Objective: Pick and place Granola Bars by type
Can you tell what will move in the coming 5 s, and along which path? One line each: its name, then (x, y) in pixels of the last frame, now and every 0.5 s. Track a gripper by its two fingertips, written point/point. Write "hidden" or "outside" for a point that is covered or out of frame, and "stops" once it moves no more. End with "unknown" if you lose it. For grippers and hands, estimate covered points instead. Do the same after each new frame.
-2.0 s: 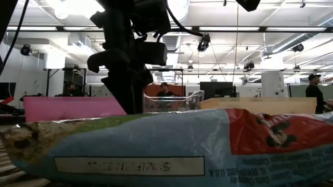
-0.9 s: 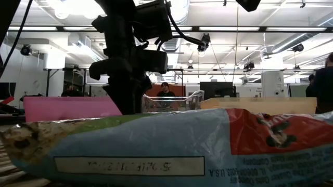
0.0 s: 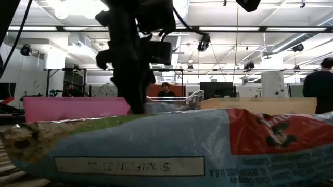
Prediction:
blue and red granola bar: (164, 110) (171, 99) (169, 88) (149, 78) (128, 68) (109, 84) (108, 92) (104, 100) (101, 104) hidden hidden
robot's left gripper: (141, 115)/(139, 115) (152, 104)/(150, 103) (152, 89)/(151, 88) (143, 71)/(143, 69) (116, 65)/(118, 63) (94, 83)/(100, 82) (102, 89)/(109, 87) (95, 97)/(101, 95) (95, 97)/(106, 94) (94, 97)/(106, 94) (99, 95)/(100, 95)

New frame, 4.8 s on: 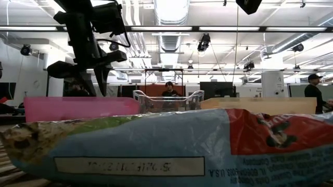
robot's left gripper: (96, 97)/(103, 95) (116, 77)/(116, 77) (147, 8)/(147, 8) outside outside outside outside outside outside stops

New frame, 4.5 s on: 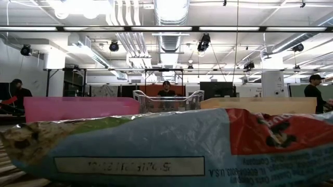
blue and red granola bar: (176, 149) (176, 149) (176, 149) (176, 149) (175, 148) (171, 148) (161, 130) (153, 90) hidden hidden hidden
robot's right gripper: outside outside (265, 40)/(224, 86) (266, 119)/(228, 125) (275, 181)/(236, 157) outside/(241, 168) (259, 186)/(245, 174) (218, 46)/(214, 59) outside outside outside

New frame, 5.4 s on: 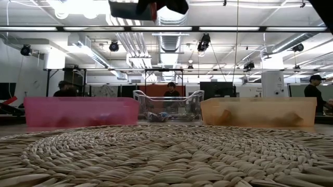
blue and red granola bar: (133, 10) (132, 20) (128, 29) (117, 37) (115, 61) (110, 69) (113, 78) (111, 104) (110, 117) stops
robot's right gripper: (141, 13)/(144, 16) (140, 29)/(142, 31) (135, 29)/(137, 32) (117, 34)/(119, 38) (111, 58)/(113, 62) (107, 65)/(109, 69) (107, 66)/(112, 73) (106, 64)/(113, 76) (105, 63)/(112, 75) (103, 59)/(103, 59) outside

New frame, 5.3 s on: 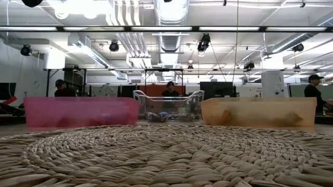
robot's left gripper: outside outside outside outside outside outside (80, 7)/(80, 7) (80, 13)/(80, 13) (84, 27)/(84, 27) (84, 39)/(84, 39) (83, 39)/(83, 39)

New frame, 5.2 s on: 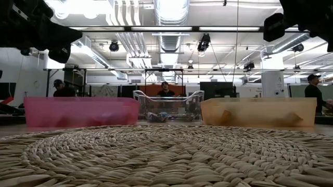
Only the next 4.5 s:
robot's left gripper: (82, 40)/(82, 40) (80, 46)/(80, 46) (80, 47)/(80, 47) stops
robot's right gripper: outside (279, 3)/(279, 3) (283, 4)/(283, 4) outside outside (293, 4)/(293, 4) (293, 9)/(293, 9) (294, 5)/(293, 5) (293, 7)/(293, 7) (292, 8)/(292, 8)

